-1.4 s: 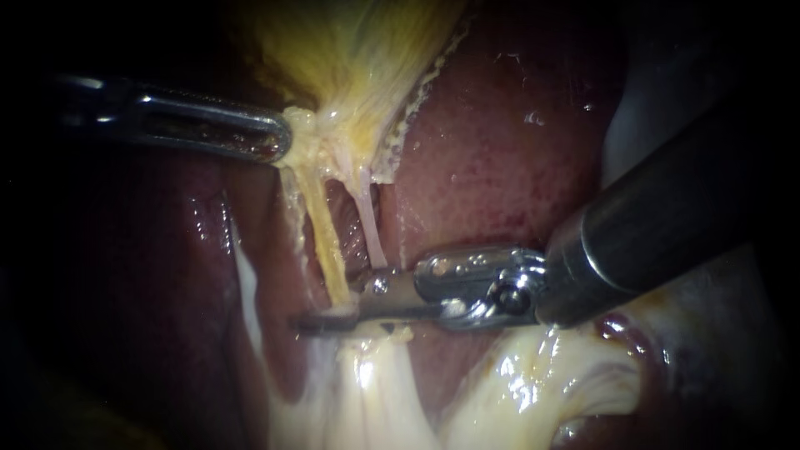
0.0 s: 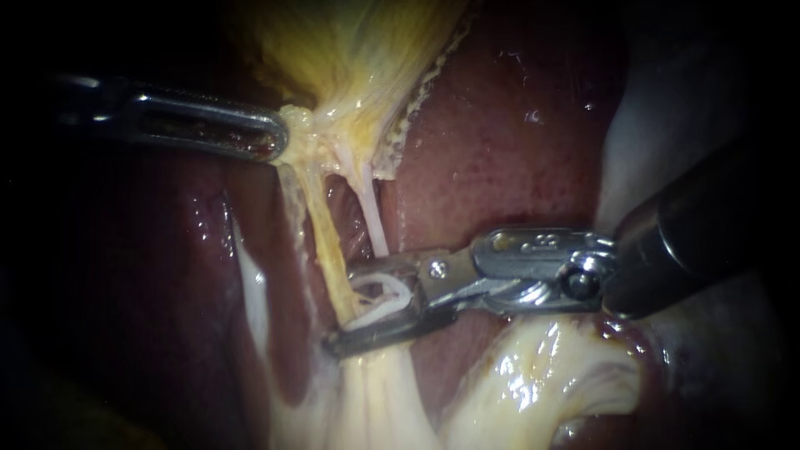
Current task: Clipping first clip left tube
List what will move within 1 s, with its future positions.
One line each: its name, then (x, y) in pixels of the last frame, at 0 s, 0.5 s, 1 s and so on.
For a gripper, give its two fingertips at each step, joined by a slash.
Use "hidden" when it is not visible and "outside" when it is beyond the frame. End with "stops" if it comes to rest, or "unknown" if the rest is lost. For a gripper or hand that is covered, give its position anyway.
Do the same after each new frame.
white surgical clip: (368, 304) (359, 325) (348, 342)
right gripper: (325, 346)/(320, 288) (318, 373)/(310, 318) (316, 402)/(298, 333)

